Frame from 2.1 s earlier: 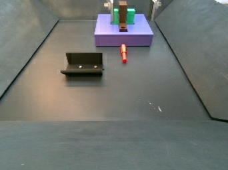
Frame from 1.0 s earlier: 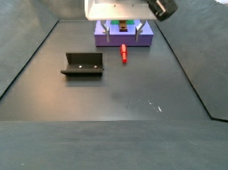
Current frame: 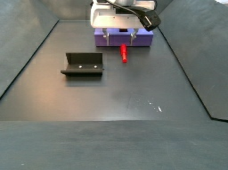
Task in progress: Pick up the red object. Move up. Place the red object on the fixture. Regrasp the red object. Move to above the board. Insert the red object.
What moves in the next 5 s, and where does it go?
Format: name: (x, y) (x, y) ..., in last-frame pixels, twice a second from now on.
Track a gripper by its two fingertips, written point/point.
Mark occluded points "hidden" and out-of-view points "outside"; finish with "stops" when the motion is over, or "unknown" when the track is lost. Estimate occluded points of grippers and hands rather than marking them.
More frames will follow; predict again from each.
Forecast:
red peg: (124, 53) (124, 53) (123, 53) (122, 53) (123, 53) (123, 52) (122, 49) (123, 43) (122, 44) (119, 50) (111, 46)
gripper: (108, 43)/(129, 44) (109, 48)/(129, 48) (110, 49)/(130, 50) (114, 50)/(127, 50) (117, 50)/(126, 50) (117, 50)/(126, 50) (117, 49)/(126, 49) (117, 38)/(127, 38) (116, 41)/(126, 41) (112, 45)/(123, 45) (104, 39)/(116, 40)

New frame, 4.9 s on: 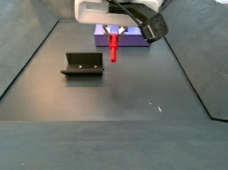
red peg: (114, 47) (103, 43) (92, 42) (85, 47) (79, 55) stops
gripper: (106, 40)/(117, 41) (97, 34)/(109, 36) (89, 33)/(101, 35) (80, 35)/(91, 38) (75, 44)/(86, 46) (74, 46)/(85, 47) (74, 46)/(85, 48) (67, 43)/(92, 47) (60, 20)/(87, 26) (51, 19)/(80, 24) (47, 19)/(76, 23)

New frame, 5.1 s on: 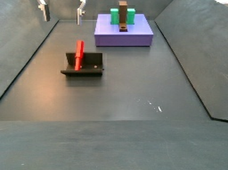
gripper: (47, 19)/(77, 23) (48, 20)/(79, 22) (52, 23)/(82, 26) (58, 28)/(85, 31) (57, 36)/(83, 40) (61, 43)/(87, 46) (63, 44)/(89, 47) (66, 46)/(91, 50) (70, 47)/(86, 50) (73, 48)/(85, 50) (72, 48)/(83, 49)

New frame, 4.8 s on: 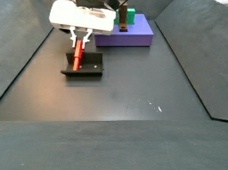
red peg: (78, 55) (76, 54) (71, 37) (62, 0) hidden hidden hidden hidden hidden (123, 4) (124, 11)
gripper: (73, 48)/(84, 49) (72, 48)/(84, 50) (65, 30)/(78, 32) outside outside outside outside outside outside outside (118, 6)/(128, 7)

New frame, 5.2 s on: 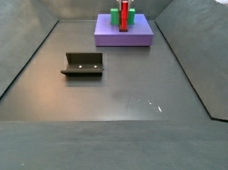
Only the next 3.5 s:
red peg: (124, 15) (124, 17) (123, 19) (122, 22) (123, 21) (123, 21) (124, 20) (123, 23)
gripper: (119, 8)/(128, 9) (117, 15)/(126, 15) (117, 15)/(126, 15) (116, 16)/(125, 16) (117, 15)/(126, 16) (117, 15)/(126, 16) (119, 14)/(128, 15) (117, 19)/(126, 19)

